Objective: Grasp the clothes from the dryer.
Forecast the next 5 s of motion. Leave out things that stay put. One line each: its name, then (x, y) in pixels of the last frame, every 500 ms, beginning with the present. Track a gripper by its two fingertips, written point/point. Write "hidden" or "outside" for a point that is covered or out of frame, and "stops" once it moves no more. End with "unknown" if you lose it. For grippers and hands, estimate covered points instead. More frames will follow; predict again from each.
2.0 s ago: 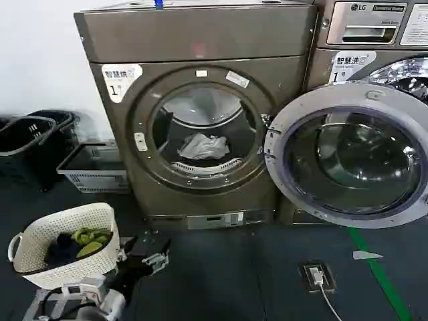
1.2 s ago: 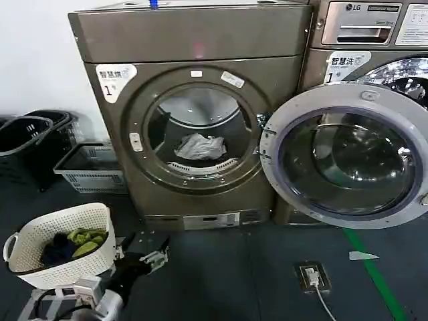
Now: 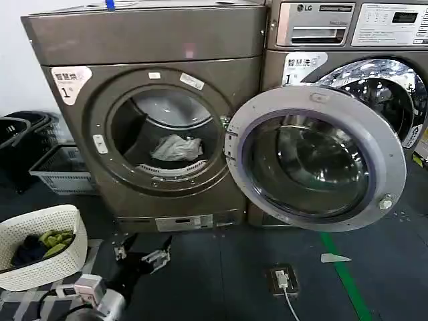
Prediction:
light gray garment: (177, 148) (177, 148) (177, 154) (176, 159) (175, 165) (174, 171) (173, 177) (172, 185) (172, 192) (172, 199) (171, 205)
black robot gripper: (138, 233)/(172, 235) (138, 231)/(173, 234) (138, 228)/(173, 231) (138, 227)/(174, 231) (140, 228)/(175, 232) (141, 227)/(176, 232) (142, 226)/(177, 232) stops

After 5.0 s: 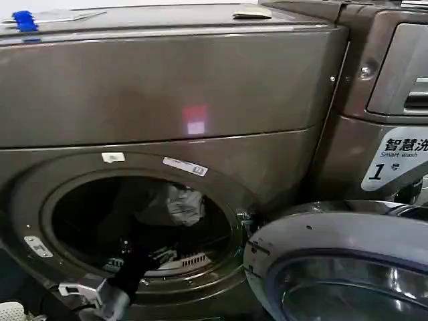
black robot gripper: (142, 223)/(178, 229) (149, 208)/(182, 215) (163, 185)/(191, 189) (170, 171)/(194, 179) (173, 168)/(196, 174) (176, 172)/(198, 176) (178, 181)/(201, 182) (179, 202)/(201, 202) (177, 217)/(198, 214) (177, 219)/(195, 216) (183, 212)/(193, 211)

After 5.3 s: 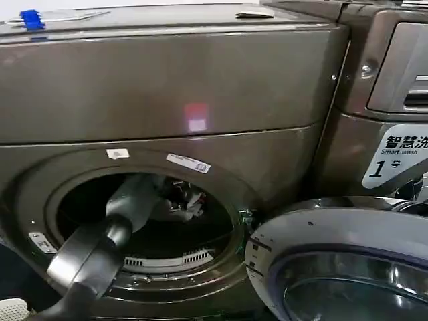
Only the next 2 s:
light gray garment: (174, 202) (179, 195) (180, 187) (177, 184) (174, 188)
black robot gripper: (187, 209)/(192, 207) (194, 195)/(199, 194) (184, 179)/(189, 180) (174, 171)/(178, 171) (167, 171)/(171, 171)

